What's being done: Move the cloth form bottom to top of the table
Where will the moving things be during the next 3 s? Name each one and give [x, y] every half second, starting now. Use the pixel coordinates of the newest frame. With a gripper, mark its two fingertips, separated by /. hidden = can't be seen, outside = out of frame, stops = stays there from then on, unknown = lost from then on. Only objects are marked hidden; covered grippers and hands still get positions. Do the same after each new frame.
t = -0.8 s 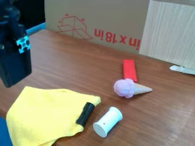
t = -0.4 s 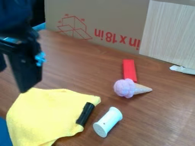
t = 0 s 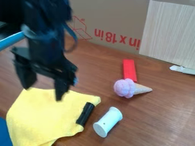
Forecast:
yellow cloth with black tabs: [46, 114] [46, 114] [46, 114] [46, 113] [51, 107] [59, 101] [63, 97]
black robot gripper: [27, 89]/[58, 101] [33, 97]/[63, 106] [34, 104]/[63, 112] [35, 107]/[62, 113] [44, 97]/[70, 101] [55, 85]/[80, 86] [61, 78]/[85, 78]

